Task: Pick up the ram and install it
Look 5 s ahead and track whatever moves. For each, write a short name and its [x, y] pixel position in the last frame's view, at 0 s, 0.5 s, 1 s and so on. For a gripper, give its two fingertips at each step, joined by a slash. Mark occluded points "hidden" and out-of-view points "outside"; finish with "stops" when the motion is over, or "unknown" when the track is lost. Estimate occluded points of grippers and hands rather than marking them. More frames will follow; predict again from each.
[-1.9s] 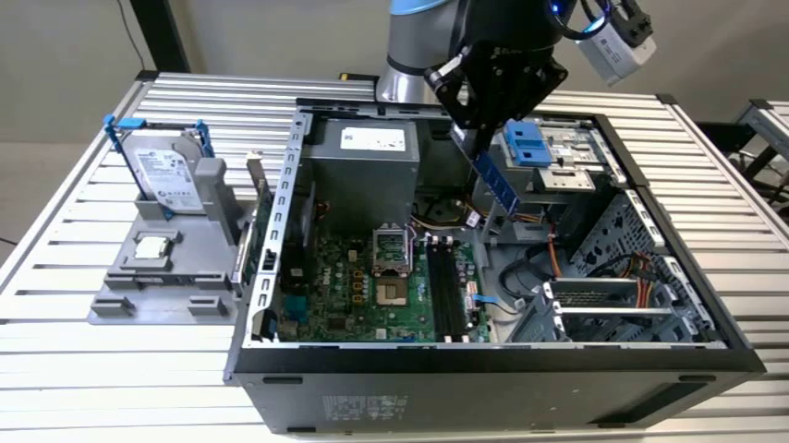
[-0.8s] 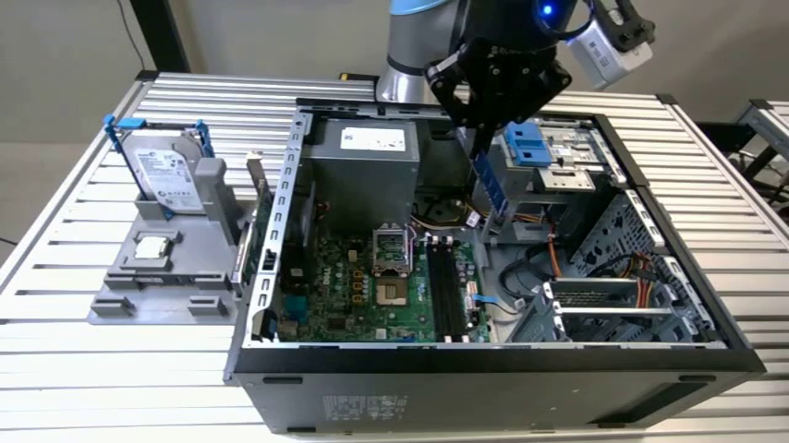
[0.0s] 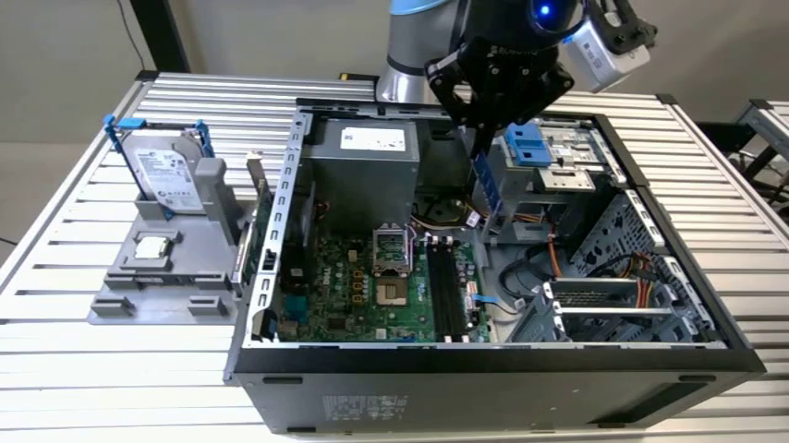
blue RAM stick: [481, 169] [481, 170] [486, 170] [491, 170] [495, 171] [499, 171] [503, 172] [506, 173] [505, 176] stops
gripper: [477, 154]/[477, 154] [477, 154]/[477, 154] [480, 154]/[480, 154] [488, 154]/[488, 154] [495, 155]/[495, 155] [501, 155]/[501, 155] [501, 155]/[501, 155] [500, 156]/[500, 156] [499, 159]/[499, 159] [498, 163]/[498, 163] [497, 167]/[497, 167]

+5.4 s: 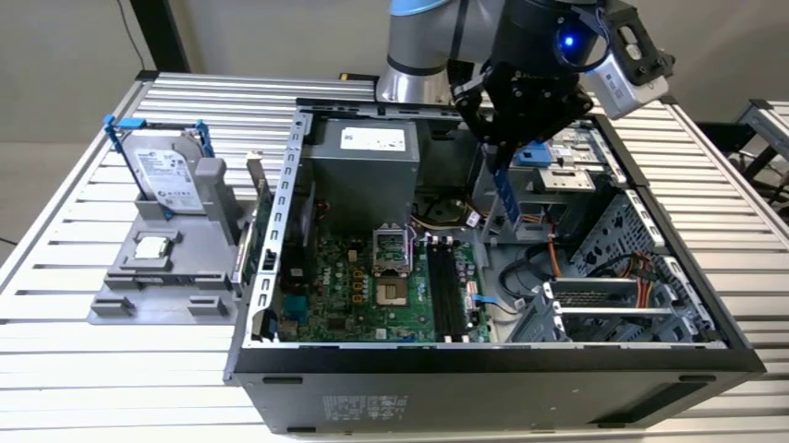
blue RAM stick: [502, 183] [500, 187] [498, 192] [496, 198] [493, 204] [491, 210] [488, 217] [485, 223] [479, 230] [477, 235] [476, 239]
gripper: [496, 169]/[496, 169] [495, 174]/[495, 174] [493, 178]/[493, 178] [492, 184]/[492, 184] [490, 189]/[490, 189] [488, 195]/[488, 195] [486, 201]/[486, 201] [480, 206]/[480, 206] [477, 212]/[477, 212] [475, 216]/[475, 216] [473, 221]/[473, 221]

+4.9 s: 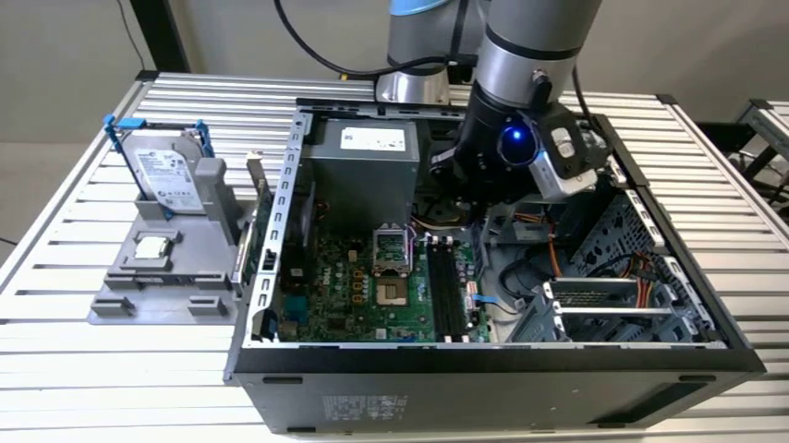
blue RAM stick: [476, 239] [475, 242] [474, 245] [472, 249] [471, 253] [469, 261] [467, 268] [466, 274] [465, 279] stops
gripper: [474, 220]/[474, 220] [472, 225]/[472, 225] [472, 226]/[472, 226] [470, 231]/[470, 231] [468, 236]/[468, 236] [467, 245]/[467, 245] [467, 253]/[467, 253] [465, 258]/[465, 258] [463, 261]/[463, 261] stops

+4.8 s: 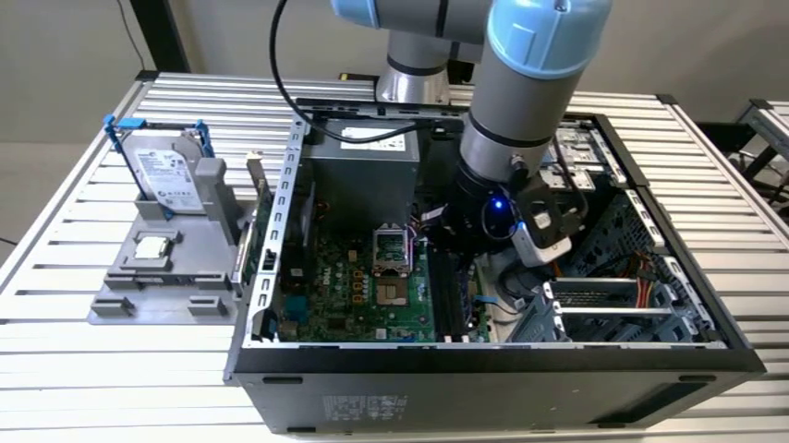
gripper: [462, 266]/[462, 266] [461, 267]/[461, 267] [459, 268]/[459, 268] [459, 269]/[459, 269] [458, 269]/[458, 269] [458, 270]/[458, 270] [458, 270]/[458, 270] [458, 271]/[458, 271] [456, 273]/[456, 273] [488, 268]/[423, 267] [491, 263]/[425, 261]

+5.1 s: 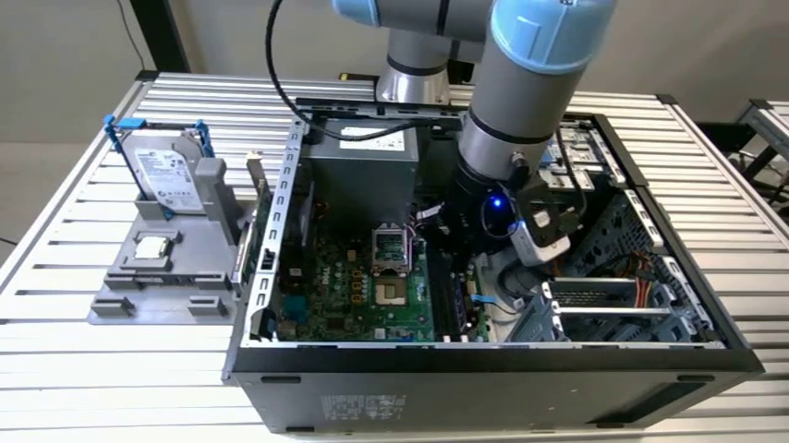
gripper: [492, 261]/[425, 259] [495, 252]/[427, 250] [496, 250]/[427, 248] [460, 255]/[460, 255] [460, 256]/[460, 256] [460, 256]/[460, 256] [496, 251]/[428, 249] [495, 252]/[427, 251] [492, 255]/[426, 257] [490, 256]/[425, 261] [456, 264]/[456, 264]

